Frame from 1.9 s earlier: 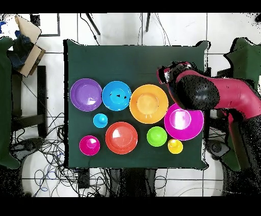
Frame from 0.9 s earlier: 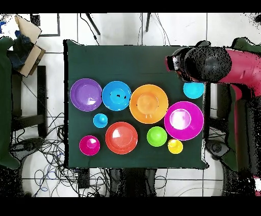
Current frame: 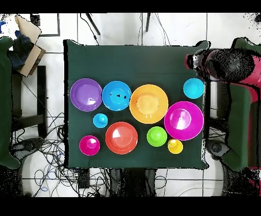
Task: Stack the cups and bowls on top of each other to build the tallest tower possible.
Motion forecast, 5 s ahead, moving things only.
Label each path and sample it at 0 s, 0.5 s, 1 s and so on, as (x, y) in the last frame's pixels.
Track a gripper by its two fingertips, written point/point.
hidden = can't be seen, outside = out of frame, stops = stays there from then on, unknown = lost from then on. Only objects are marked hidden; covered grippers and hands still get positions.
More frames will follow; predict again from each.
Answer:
gripper: (194, 57)/(194, 57) (193, 64)/(193, 64) (189, 71)/(189, 71) (198, 81)/(198, 81) (210, 90)/(210, 90) (204, 92)/(204, 92) (198, 91)/(198, 91) (190, 92)/(198, 91) (186, 93)/(193, 92) (183, 91)/(190, 90) (183, 90)/(190, 89)

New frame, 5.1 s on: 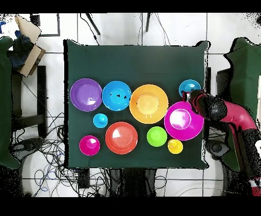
small light blue bowl: (190, 90) (193, 87) (193, 87) (193, 87) (193, 87) (193, 87) (193, 87) (193, 87) (193, 87) (194, 87) (198, 84)
gripper: (183, 90)/(190, 89) (186, 91)/(194, 89) (191, 89)/(199, 88) (190, 89)/(198, 88) (189, 89)/(197, 87) (187, 89)/(195, 87) (180, 88)/(187, 86) (173, 89)/(180, 87) (168, 93)/(175, 91) (171, 95)/(178, 93) (181, 93)/(188, 92)

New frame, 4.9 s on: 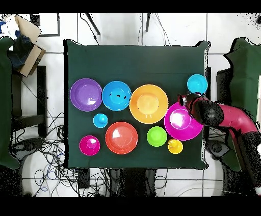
small light blue bowl: (197, 84) (198, 84) (196, 85) (196, 86) (194, 87) (192, 89) (192, 89) (192, 89) (193, 88) (196, 86) (198, 87)
gripper: (179, 93)/(186, 92) (185, 92)/(192, 90) (185, 92)/(192, 90) (182, 92)/(190, 91) (176, 92)/(183, 91) (174, 92)/(181, 91) (175, 92)/(182, 91) (175, 92)/(182, 91) (176, 92)/(182, 91) (179, 90)/(186, 89) (182, 88)/(189, 86)

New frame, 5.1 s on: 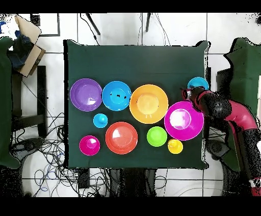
small light blue bowl: (198, 87) (200, 81) (202, 78) (202, 78) (204, 82) (211, 84) (210, 89) (199, 96) (190, 106) (188, 112) (183, 115)
gripper: (182, 87)/(189, 86) (187, 80)/(191, 80) (193, 76)/(193, 76) (193, 76)/(193, 76) (195, 81)/(195, 81) (202, 85)/(202, 85) (200, 90)/(200, 90) (187, 97)/(187, 97) (178, 105)/(178, 105) (177, 112)/(177, 112) (171, 113)/(171, 113)

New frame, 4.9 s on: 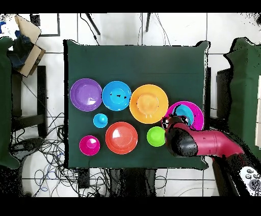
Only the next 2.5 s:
small light blue bowl: (183, 115) (180, 115) (178, 113) (169, 111) (154, 113) (151, 108)
gripper: (173, 114)/(173, 114) (169, 113)/(169, 113) (167, 110)/(167, 110) (160, 107)/(160, 107) (145, 106)/(150, 106) (145, 100)/(154, 101)

